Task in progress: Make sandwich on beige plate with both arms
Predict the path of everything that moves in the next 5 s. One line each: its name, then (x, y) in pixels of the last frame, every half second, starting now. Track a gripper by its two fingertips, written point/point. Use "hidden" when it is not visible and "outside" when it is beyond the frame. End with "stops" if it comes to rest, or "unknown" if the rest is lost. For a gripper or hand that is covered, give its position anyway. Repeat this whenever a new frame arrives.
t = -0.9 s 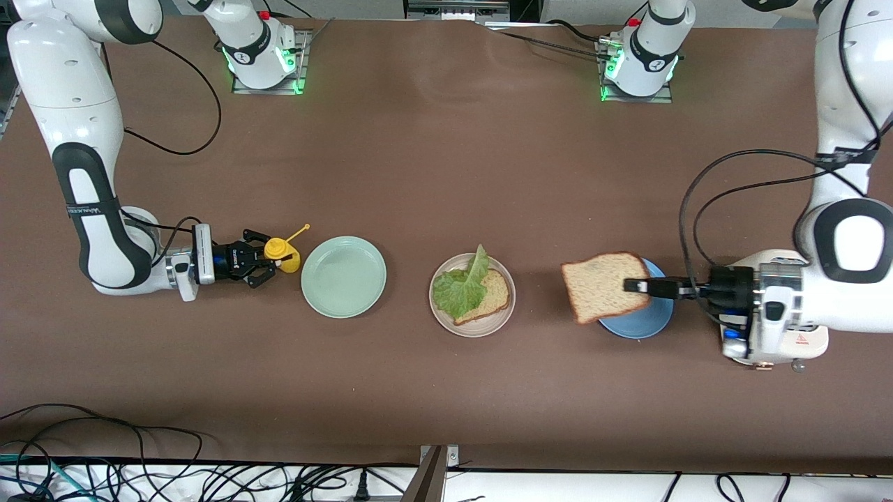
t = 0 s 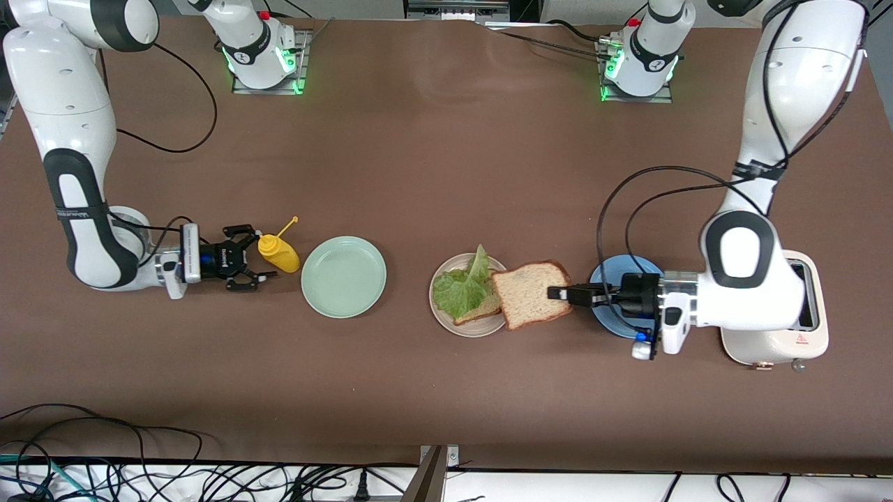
top bread slice: (532, 294) (504, 294) (485, 293) (476, 293) (470, 296) stops
robot's left gripper: (548, 291)/(549, 290) (520, 290)/(521, 290) (499, 289)/(500, 288) (488, 288)/(490, 288) (479, 289)/(484, 289) (496, 301)/(512, 302) (533, 315)/(552, 317) (579, 324)/(603, 323) (618, 321)/(649, 323) (658, 318)/(695, 321) (685, 301)/(727, 306)
robot's right gripper: (278, 271)/(275, 238) (236, 267)/(232, 229) (188, 260)/(192, 222) (135, 234)/(160, 203) (118, 210)/(165, 201) (65, 200)/(118, 203) (70, 187)/(124, 188) (80, 189)/(135, 189) (73, 191)/(128, 192) (56, 178)/(112, 179) (54, 167)/(110, 169)

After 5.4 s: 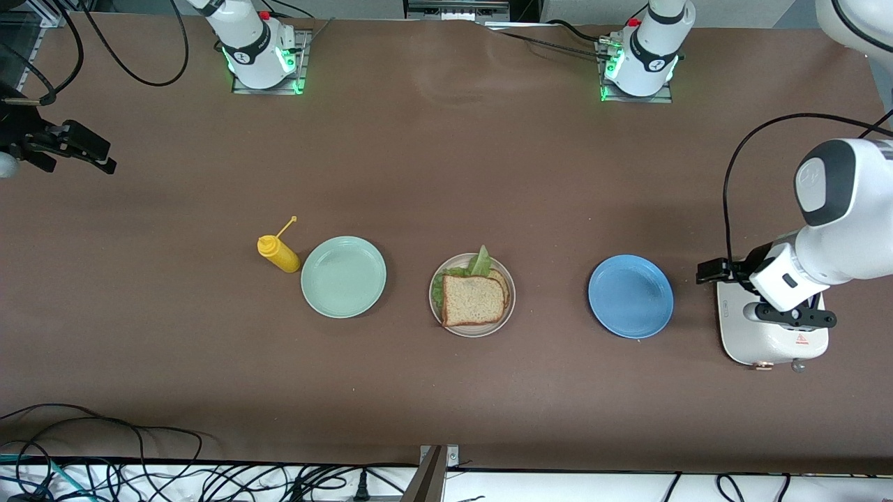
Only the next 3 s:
robot's left gripper: (699, 278)/(743, 284) (714, 267)/(760, 272) (731, 243)/(780, 249) (752, 188)/(807, 194) (768, 145)/(828, 151) (766, 153)/(825, 160) (770, 158)/(828, 163)

